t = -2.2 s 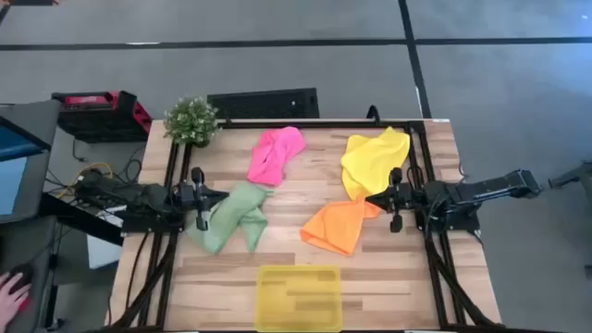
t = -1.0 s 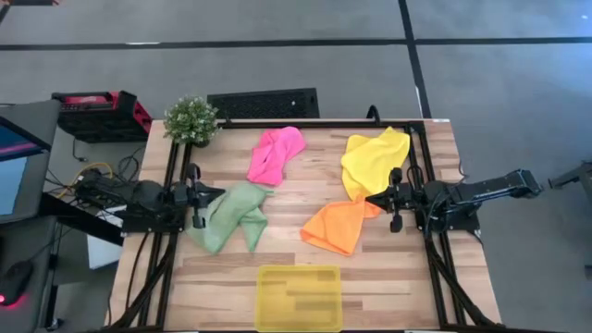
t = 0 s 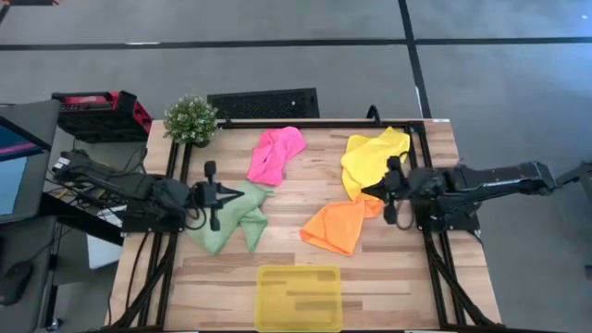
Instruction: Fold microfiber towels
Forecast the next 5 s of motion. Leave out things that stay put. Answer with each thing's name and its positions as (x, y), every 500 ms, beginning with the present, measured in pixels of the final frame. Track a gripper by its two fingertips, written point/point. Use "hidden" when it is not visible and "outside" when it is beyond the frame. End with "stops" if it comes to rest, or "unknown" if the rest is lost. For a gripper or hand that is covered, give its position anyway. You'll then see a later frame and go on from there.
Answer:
orange microfiber towel: (339, 225) (339, 225) (339, 225) (339, 225) (339, 225) (339, 225) (339, 226) (339, 226) (336, 222) (326, 210) (317, 201)
robot's right gripper: (361, 190)/(361, 190) (341, 207)/(341, 198) (325, 214)/(323, 205) (326, 212)/(325, 205) (330, 212)/(329, 206) (327, 212)/(326, 206) (328, 220)/(326, 212) (327, 217)/(327, 215) (326, 211)/(326, 210) (319, 190)/(319, 190) (315, 186)/(315, 185)

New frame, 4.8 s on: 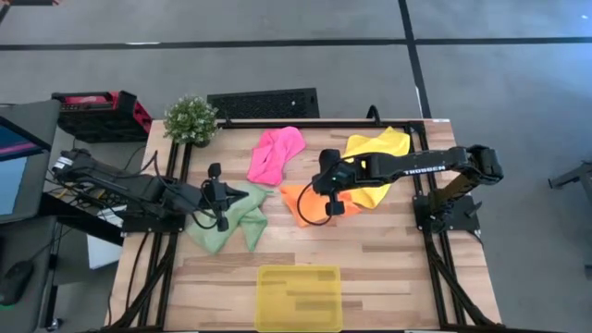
orange microfiber towel: (318, 203) (315, 199) (314, 197) (314, 197) (314, 197) (314, 197) (315, 195) (318, 190) (319, 181) (314, 160) (311, 147)
robot's left gripper: (250, 195)/(250, 195) (255, 200)/(255, 200) (276, 193)/(276, 193) (293, 197)/(293, 198) (293, 194)/(294, 203) (300, 194)/(301, 203) (302, 196)/(303, 204) (304, 193)/(304, 193) (297, 165)/(297, 165) (292, 137)/(292, 138) (292, 110)/(292, 110)
robot's right gripper: (315, 186)/(315, 186) (313, 187)/(313, 183) (311, 186)/(311, 186) (309, 191)/(309, 190) (308, 190)/(308, 190) (307, 190)/(307, 189) (308, 187)/(308, 187) (316, 177)/(316, 176) (334, 156)/(334, 156) (335, 136)/(335, 136) (335, 116)/(335, 116)

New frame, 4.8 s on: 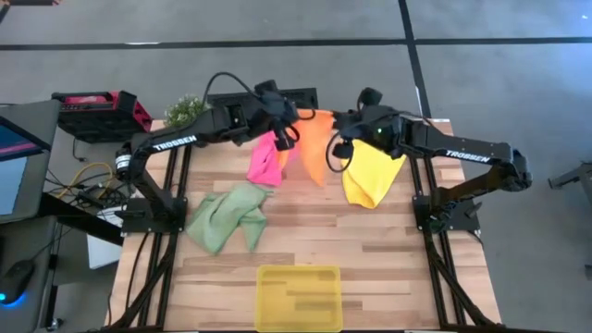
orange microfiber towel: (310, 142) (312, 155) (312, 169) (310, 181) (307, 193) (305, 201) stops
robot's left gripper: (292, 107)/(292, 107) (288, 152)/(288, 152) (294, 195)/(294, 195) (297, 215)/(297, 215) (290, 213)/(290, 219) (279, 201)/(280, 211) (292, 193)/(290, 200) (300, 198)/(297, 205) (301, 198)/(298, 205) (300, 201)/(296, 207) (298, 202)/(298, 202)
robot's right gripper: (335, 111)/(335, 111) (330, 155)/(330, 155) (336, 192)/(336, 192) (339, 212)/(338, 211) (346, 216)/(345, 207) (349, 218)/(348, 203) (354, 213)/(353, 198) stops

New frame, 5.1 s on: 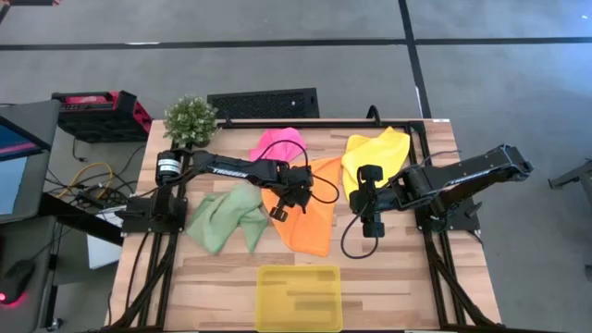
orange microfiber towel: (304, 203) (302, 202) (301, 202) (301, 202) (301, 202) (301, 202) (302, 196) (303, 190) (308, 170) (316, 141) (319, 131)
robot's left gripper: (297, 202)/(297, 202) (281, 216)/(281, 216) (275, 228)/(275, 228) (274, 230)/(274, 230) (274, 230)/(274, 230) (274, 230)/(274, 230) (275, 221)/(275, 221) (272, 195)/(272, 195) (266, 158)/(266, 158) (268, 119)/(268, 119) (270, 102)/(270, 102)
robot's right gripper: (354, 212)/(354, 197) (353, 214)/(351, 199) (343, 227)/(338, 214) (333, 244)/(326, 233) (328, 252)/(320, 241) (324, 245)/(324, 244) (323, 227)/(323, 227) (326, 198)/(326, 198) (343, 154)/(343, 154) (358, 115)/(358, 115) (361, 105)/(362, 105)

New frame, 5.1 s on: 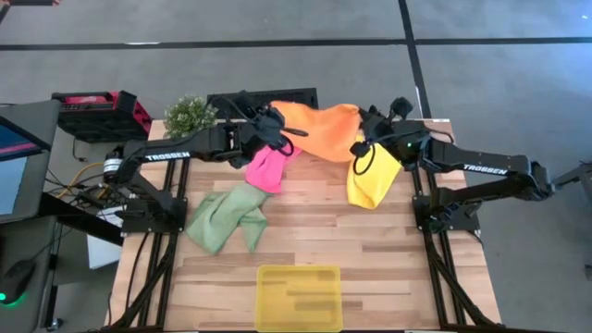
orange microfiber towel: (319, 130) (313, 155) (307, 177) (305, 187) (306, 184) (308, 178) stops
robot's left gripper: (270, 105)/(270, 105) (264, 147)/(264, 147) (259, 194)/(259, 194) (253, 217)/(253, 217) (259, 199)/(259, 199) (262, 169)/(262, 169) (265, 159)/(265, 159) (265, 155)/(267, 158) (273, 177)/(274, 186) (271, 179)/(270, 187) (270, 183)/(270, 184)
robot's right gripper: (359, 111)/(359, 111) (352, 151)/(352, 151) (349, 199)/(349, 199) (346, 222)/(346, 222) (345, 204)/(345, 204) (350, 175)/(350, 175) (351, 165)/(351, 165) (349, 166)/(352, 162) (345, 177)/(351, 167) (342, 188)/(346, 177) (341, 188)/(345, 177)

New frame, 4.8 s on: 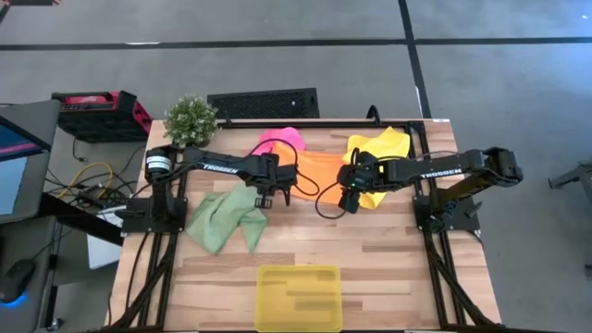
orange microfiber towel: (310, 177) (310, 177) (310, 177) (310, 177) (310, 177) (311, 177) (314, 178) (323, 180) (330, 181) stops
robot's left gripper: (271, 180)/(270, 186) (266, 184)/(266, 186) (266, 184)/(266, 186) (265, 187)/(265, 189) (264, 179)/(263, 186) (263, 183)/(262, 186) (276, 178)/(276, 178) (310, 179)/(310, 179) (325, 175)/(325, 175) (337, 175)/(337, 175) (343, 177)/(343, 177)
robot's right gripper: (341, 188)/(346, 177) (341, 188)/(345, 177) (341, 187)/(345, 178) (341, 187)/(345, 178) (341, 187)/(345, 178) (341, 188)/(345, 178) (345, 185)/(349, 175) (351, 180)/(356, 171) (353, 181)/(358, 171) (361, 181)/(366, 172) (363, 179)/(368, 170)

